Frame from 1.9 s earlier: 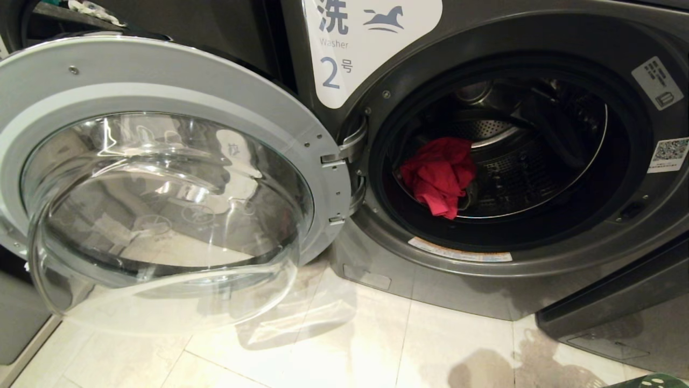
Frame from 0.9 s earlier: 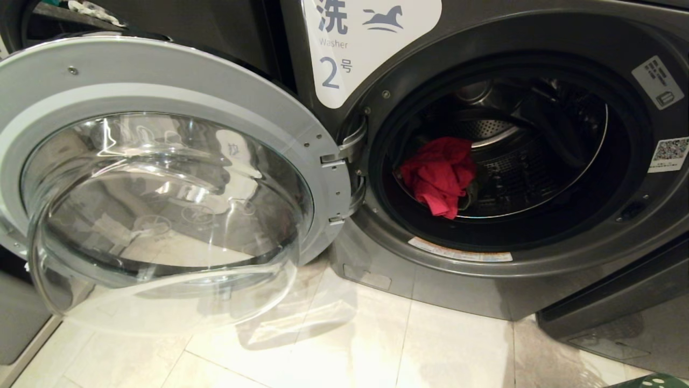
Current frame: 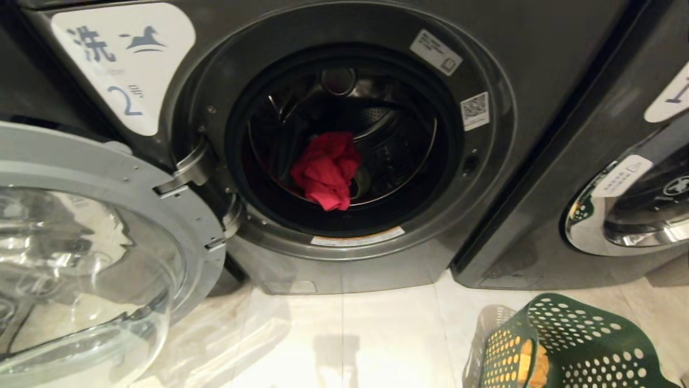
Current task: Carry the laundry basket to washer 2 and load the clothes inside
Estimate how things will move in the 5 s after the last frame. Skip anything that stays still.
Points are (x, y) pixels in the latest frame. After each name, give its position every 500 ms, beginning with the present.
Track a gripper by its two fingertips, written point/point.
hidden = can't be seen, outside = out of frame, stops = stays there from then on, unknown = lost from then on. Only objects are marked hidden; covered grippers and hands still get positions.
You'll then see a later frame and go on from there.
red garment: (326, 170) (298, 174) stops
robot's right gripper: outside (632, 377)/(688, 386) (595, 364)/(642, 364) (551, 348)/(587, 345) (500, 349)/(531, 345) (489, 359)/(518, 354) (487, 355)/(517, 350) (492, 353)/(525, 350) (493, 355)/(526, 352) stops

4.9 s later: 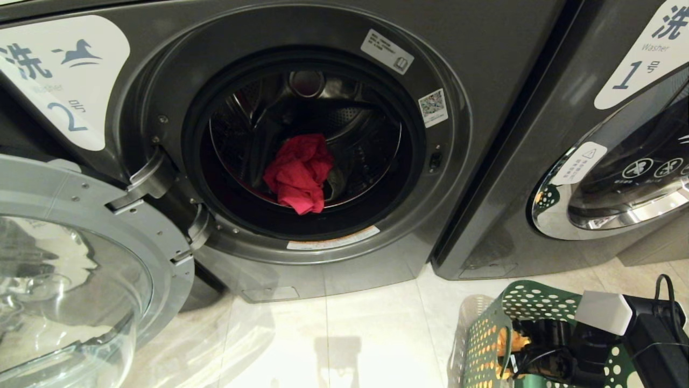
yellow garment: (510, 351) (510, 351) (510, 351) (510, 354) (512, 357) (514, 360) (516, 363) (528, 368) (551, 352) (570, 327) (566, 288)
robot's right gripper: (494, 358)/(527, 355) (496, 360)/(531, 357) (495, 361)/(530, 357) (502, 367)/(522, 365) (510, 368)/(512, 368) (514, 354)/(515, 354) (528, 366)/(529, 365) (549, 371)/(551, 371) (585, 358)/(587, 358) (656, 268)/(658, 267) outside

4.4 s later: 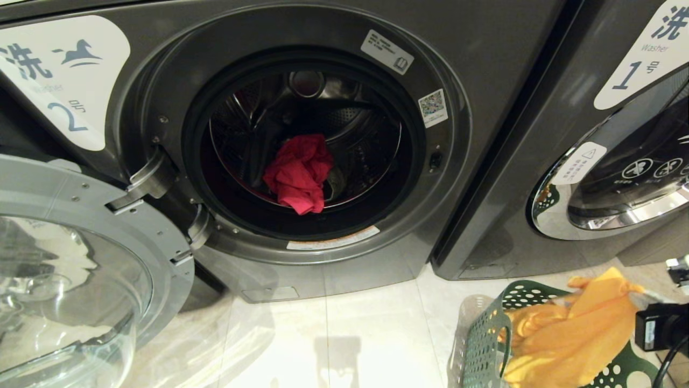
yellow garment: (571, 335) (567, 296) (562, 256) (525, 258) (482, 266) (469, 268) (468, 269) (467, 255) (483, 240) (505, 217) (484, 199)
red garment: (298, 174) (298, 174) (298, 174) (298, 174) (298, 174) (301, 173) (346, 172) (427, 174) (456, 178) stops
robot's right gripper: (637, 293)/(639, 293) outside (668, 172)/(671, 171) (570, 186)/(572, 184) (529, 196)/(532, 194) (521, 196)/(523, 194) (521, 196)/(523, 194) (525, 191)/(528, 189) (554, 176)/(556, 175) (559, 141)/(562, 140) (548, 111)/(550, 110)

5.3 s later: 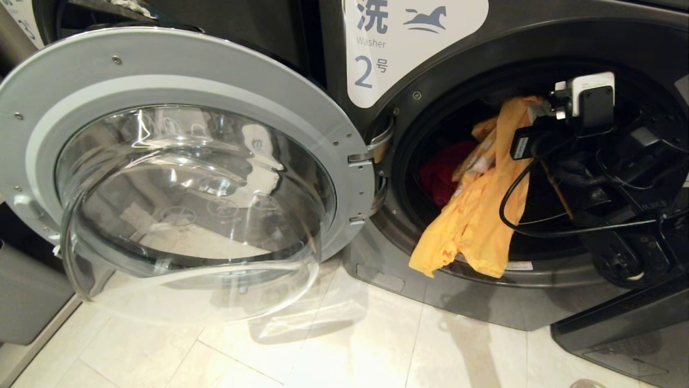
yellow garment: (481, 192) (474, 194) (471, 197) (469, 201) (468, 206) stops
robot's right gripper: (536, 104)/(538, 103) (515, 104)/(517, 103) (494, 115)/(496, 115) (510, 116)/(511, 116) (507, 110)/(530, 107) (495, 115)/(538, 108) (463, 169)/(510, 158) (459, 216)/(508, 210) (449, 221)/(497, 222) (440, 227)/(486, 232) (445, 230)/(471, 234)

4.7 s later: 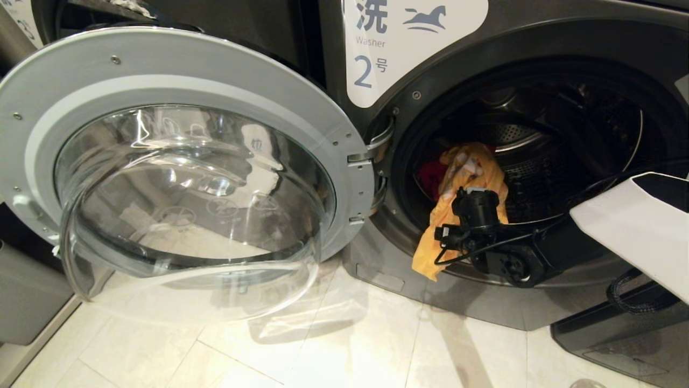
yellow garment: (464, 213) (466, 208) (468, 202) (468, 190) (459, 157) (459, 156) (453, 175) (451, 180) stops
robot's right gripper: (439, 227)/(484, 233) (447, 235)/(467, 238) (463, 229)/(465, 230) (484, 170)/(486, 171) (477, 105)/(480, 105) (474, 120)/(495, 116) (465, 128)/(505, 122) (469, 141)/(515, 139) (453, 184)/(500, 179) (457, 183)/(476, 181) (460, 191)/(462, 191)

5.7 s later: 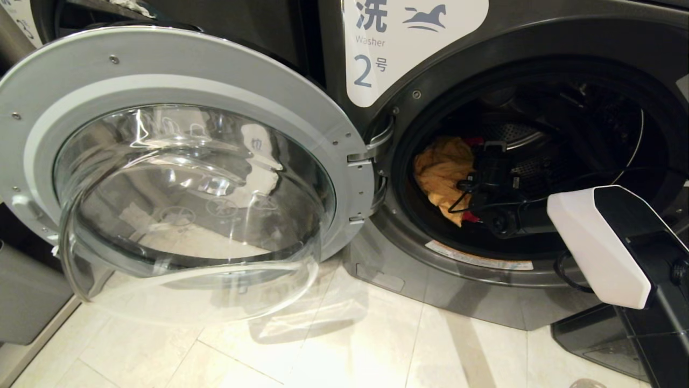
robot's right gripper: (496, 172)/(498, 172) (501, 149)/(503, 149) (475, 177)/(477, 177) (487, 213)/(488, 213) (472, 212)/(473, 212) (458, 202)/(459, 202) (462, 180)/(463, 181) (478, 169)/(480, 170) (499, 209)/(500, 209) (583, 272)/(585, 272) outside

